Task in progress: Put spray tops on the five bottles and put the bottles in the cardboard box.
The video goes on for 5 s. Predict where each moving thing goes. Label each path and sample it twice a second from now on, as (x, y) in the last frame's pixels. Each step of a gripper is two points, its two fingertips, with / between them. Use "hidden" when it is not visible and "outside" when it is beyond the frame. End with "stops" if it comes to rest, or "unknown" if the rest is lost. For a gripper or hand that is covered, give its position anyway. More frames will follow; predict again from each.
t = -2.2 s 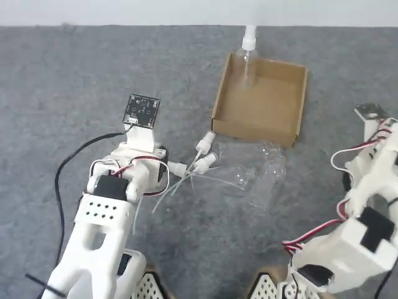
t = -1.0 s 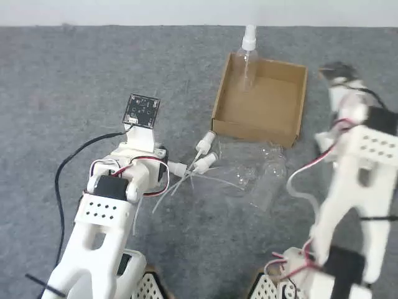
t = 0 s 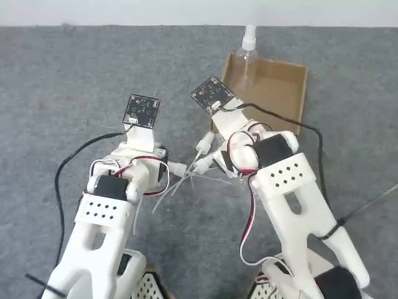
clear plastic bottle: hidden hidden hidden (174, 178) (174, 177) (173, 177) (175, 178) (179, 175) (182, 172) stops
white spray top with tube: (143, 189) (116, 142) (112, 97) (116, 77) (127, 84) (141, 98) (142, 117) (154, 132) (167, 144) (174, 146) (174, 145)
left gripper: (144, 163)/(157, 165) (107, 110)/(122, 109) (95, 63)/(113, 59) (96, 43)/(115, 38) (108, 51)/(127, 47) (125, 68)/(143, 64) (127, 89)/(145, 86) (142, 108)/(158, 105) (156, 122)/(172, 122) (161, 125)/(180, 126) (146, 111)/(172, 113)
right gripper: (223, 161)/(244, 145) (200, 170)/(220, 152) (178, 181)/(198, 161) (161, 183)/(180, 160) (155, 180)/(173, 156) (155, 180)/(173, 155) (157, 181)/(175, 156) (161, 177)/(180, 154) (166, 174)/(184, 151) (167, 172)/(186, 150) (166, 170)/(186, 149)

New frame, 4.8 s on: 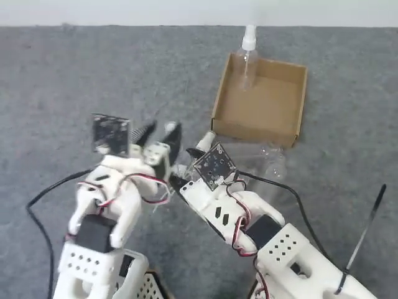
clear plastic bottle: (181, 171) (180, 171) (181, 171) (181, 171) (184, 166) (200, 144) (196, 135) (187, 129) (178, 123) (252, 100) (302, 73)
white spray top with tube: (173, 145) (174, 145) (175, 146) (175, 147) (178, 142) (194, 115) (189, 105) (180, 100) (170, 95) (250, 72) (309, 55)
left gripper: (155, 121)/(180, 123) (132, 97)/(160, 98) (138, 109)/(163, 111) (140, 115)/(164, 118) (140, 117)/(164, 119) (144, 124)/(167, 126) (149, 127)/(175, 133) (153, 129)/(183, 140) (158, 131)/(192, 147) (157, 132)/(193, 143) (158, 134)/(194, 145)
right gripper: (166, 170)/(186, 149) (165, 169)/(186, 149) (165, 170)/(186, 150) (165, 170)/(186, 150) (167, 164)/(189, 145) (181, 136)/(207, 120) (175, 126)/(203, 111) (165, 121)/(193, 106) (154, 116)/(183, 101) (231, 90)/(262, 81) (290, 70)/(315, 72)

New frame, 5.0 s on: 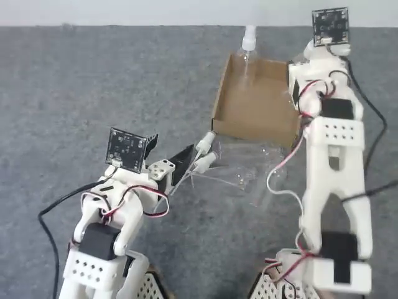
clear plastic bottle: (302, 73) (294, 69) hidden hidden hidden hidden hidden hidden hidden (288, 73) (288, 73)
white spray top with tube: (309, 55) (302, 49) (304, 49) (305, 50) (307, 51) hidden hidden hidden hidden (295, 54) (295, 54)
left gripper: (158, 134)/(194, 145) (158, 134)/(194, 145) (158, 134)/(194, 145) (158, 134)/(194, 145) (158, 134)/(194, 145) (158, 134)/(194, 145) (158, 134)/(194, 144) (154, 131)/(190, 141) (151, 129)/(187, 138) stops
right gripper: (290, 70)/(315, 72) (283, 62)/(307, 67) (280, 67)/(303, 71) (277, 70)/(300, 74) (275, 72)/(300, 75) (273, 69)/(303, 71) (275, 66)/(306, 67) (268, 105)/(300, 106) (260, 144)/(294, 144) (258, 172)/(289, 172) (262, 186)/(289, 186)

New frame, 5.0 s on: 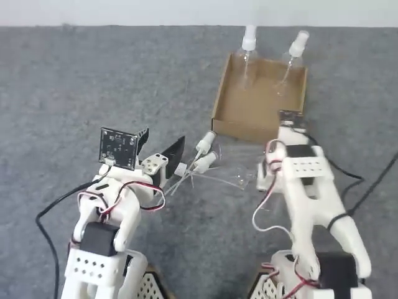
clear plastic bottle: (275, 186) (343, 204) (348, 208) (352, 212) stops
white spray top with tube: (200, 153) (200, 153) (200, 153) (200, 153) (199, 152) (191, 148) (172, 141) (172, 141) (172, 141) (167, 139) (155, 131)
white spray top with tube: (189, 173) (189, 173) (189, 173) (189, 173) (189, 173) (184, 172) (165, 168) stops
left gripper: (149, 128)/(185, 136) (149, 128)/(177, 133) (152, 142)/(179, 146) (155, 156)/(181, 159) (156, 161)/(183, 162) (153, 165)/(180, 165) (127, 154)/(156, 151) (134, 132)/(163, 134) (159, 122)/(183, 127) (163, 122)/(180, 126) (155, 113)/(168, 116)
right gripper: (262, 186)/(289, 186) (327, 198)/(353, 198) (331, 200)/(357, 199) (335, 203)/(361, 199) stops

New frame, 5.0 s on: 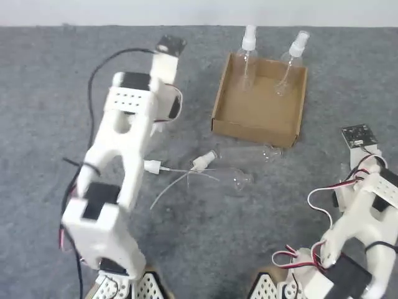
clear plastic bottle: (353, 213) (353, 213) (353, 213) (353, 213) (353, 213) (353, 213) (350, 212) (349, 207) (348, 202) hidden hidden
white spray top with tube: (155, 131) (151, 161) (149, 185) stops
left gripper: (155, 113)/(168, 116) (152, 140)/(165, 143) (150, 162)/(163, 166) stops
right gripper: (336, 203)/(362, 199) (336, 203)/(362, 199) (336, 203)/(362, 199) (335, 205)/(361, 200) (334, 208)/(362, 201) (334, 212)/(363, 203) (329, 200)/(358, 192) (329, 196)/(356, 188) (329, 190)/(353, 183) (314, 174)/(338, 164) (288, 174)/(311, 160)

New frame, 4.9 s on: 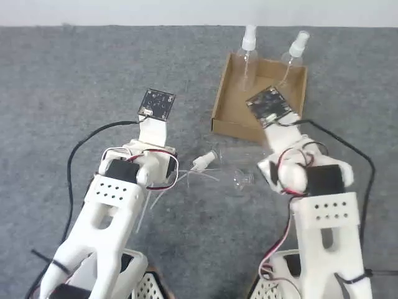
white spray top with tube: (151, 186) (151, 186) (151, 186) (151, 186) (151, 186) (151, 186) (151, 186) (151, 186) (147, 177) (138, 154) (117, 121)
left gripper: (152, 164)/(165, 168) (152, 164)/(165, 168) (152, 164)/(165, 168) (152, 164)/(165, 168) (152, 164)/(165, 168) (152, 164)/(165, 168) (152, 164)/(165, 168) (152, 164)/(165, 168) (147, 153)/(161, 156) (135, 124)/(149, 125) (106, 90)/(124, 89)
right gripper: (271, 173)/(294, 158) (336, 178)/(360, 170) (355, 182)/(381, 178) (352, 183)/(381, 179) (350, 184)/(381, 180) (347, 182)/(378, 176) (346, 177)/(374, 168) (348, 177)/(372, 167) (340, 171)/(364, 160) (321, 152)/(345, 142) (245, 159)/(267, 144)

